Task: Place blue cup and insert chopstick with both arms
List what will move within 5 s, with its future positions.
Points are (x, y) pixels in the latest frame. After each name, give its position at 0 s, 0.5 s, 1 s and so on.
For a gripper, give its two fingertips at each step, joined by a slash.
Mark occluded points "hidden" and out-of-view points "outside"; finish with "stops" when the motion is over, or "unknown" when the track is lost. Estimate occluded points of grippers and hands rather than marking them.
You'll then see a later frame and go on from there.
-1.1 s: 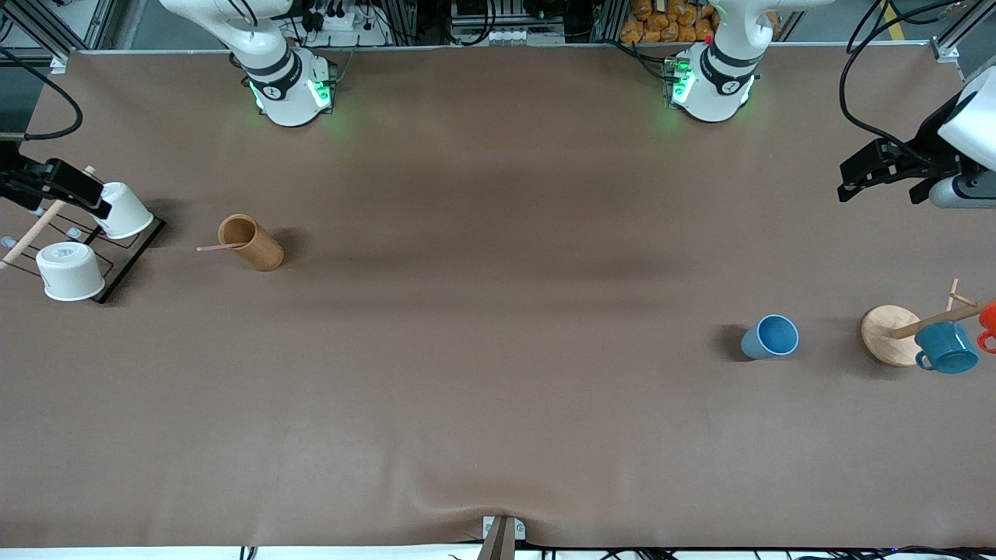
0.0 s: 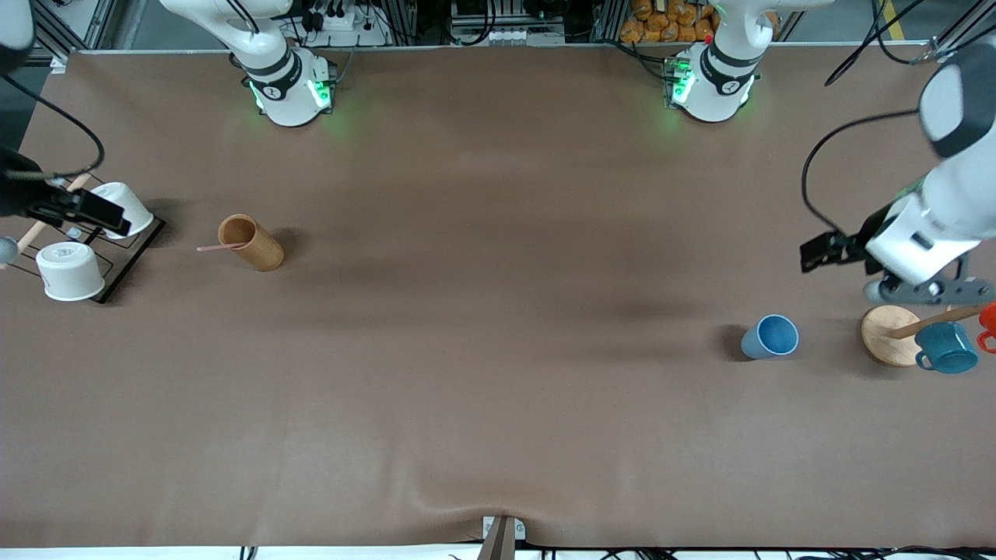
blue cup: (769, 338) (769, 338) (769, 338) (769, 338) (769, 338) (767, 342) (687, 320) (571, 282) (515, 264) (502, 263) (501, 263)
pink chopstick: (230, 246) (230, 246) (230, 246) (230, 246) (230, 246) (230, 246) (229, 242) (215, 229) (230, 220) (271, 221) (342, 226)
robot's left gripper: (805, 268)/(864, 269) (776, 307)/(826, 309) (768, 331)/(803, 331) (780, 340)/(814, 340) (778, 343)/(808, 342) (788, 344)/(790, 344) (720, 328)/(722, 329) (584, 275)/(586, 275) (519, 257)/(521, 257) (508, 262)/(521, 260) (535, 278)/(583, 264)
robot's right gripper: (65, 221)/(126, 230) (103, 236)/(156, 243) (163, 241)/(201, 246) (180, 243)/(209, 248) (199, 249)/(213, 251) (204, 249)/(209, 250) (205, 249)/(209, 250) (182, 235)/(187, 235) (159, 202)/(164, 203) (227, 212)/(232, 214) (342, 220)/(346, 222)

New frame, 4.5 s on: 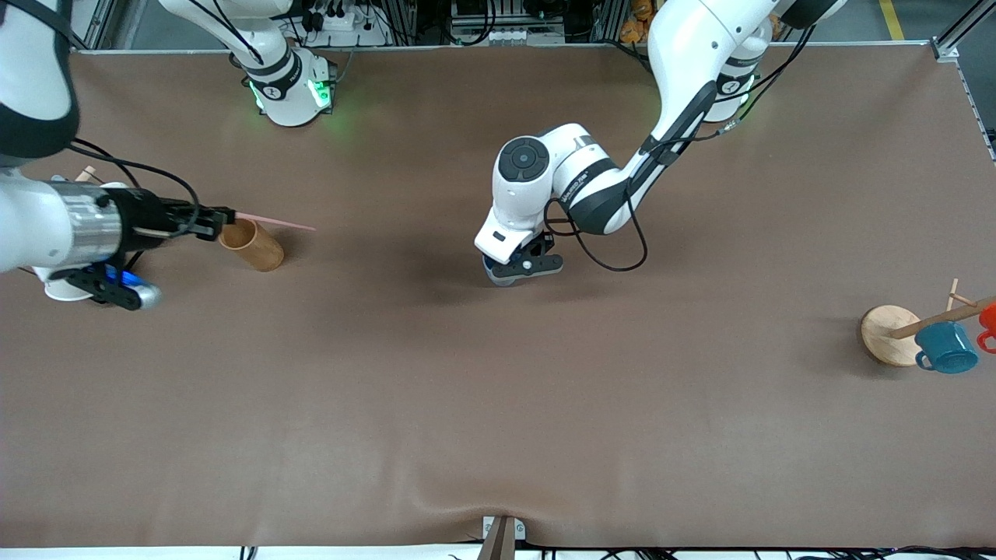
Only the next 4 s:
pink chopstick: (272, 221) (345, 226) (417, 231) (487, 237) (491, 251) (484, 257) stops
robot's left gripper: (507, 263)/(522, 261) (539, 278)/(587, 265) (660, 283)/(715, 267) (747, 278)/(808, 268) (814, 246)/(879, 241) (839, 211)/(905, 207) (838, 199)/(904, 195) (829, 195)/(896, 193) (826, 196)/(893, 194)
robot's right gripper: (229, 213)/(234, 215) (346, 219)/(350, 221) (431, 212)/(434, 214) (464, 219)/(468, 222) (475, 233)/(480, 238) (447, 223)/(474, 253) (330, 223)/(366, 261) (203, 240)/(250, 263) (73, 247)/(131, 250)

